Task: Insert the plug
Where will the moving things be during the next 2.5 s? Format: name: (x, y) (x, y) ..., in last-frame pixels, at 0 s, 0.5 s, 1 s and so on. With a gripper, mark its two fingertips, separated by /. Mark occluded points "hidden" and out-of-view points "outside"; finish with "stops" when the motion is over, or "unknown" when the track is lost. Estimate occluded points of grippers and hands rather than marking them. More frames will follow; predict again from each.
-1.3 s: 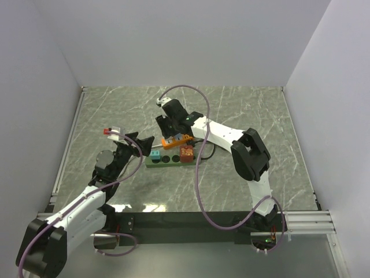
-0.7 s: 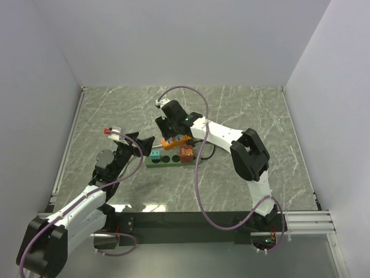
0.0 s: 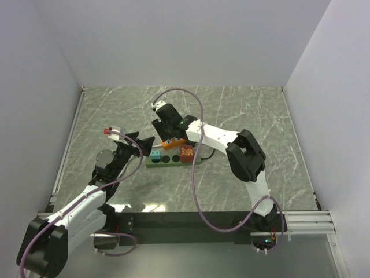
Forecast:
robot's left gripper: (138, 132)/(153, 136) (139, 132)/(154, 136) (139, 133)/(154, 137) (137, 130)/(153, 133) (124, 119)/(142, 116) (106, 118)/(124, 110)
robot's right gripper: (162, 137)/(170, 131) (160, 136)/(169, 130) (160, 136)/(169, 130) (157, 131)/(172, 122) (191, 119)/(208, 115) (236, 115)/(254, 121)

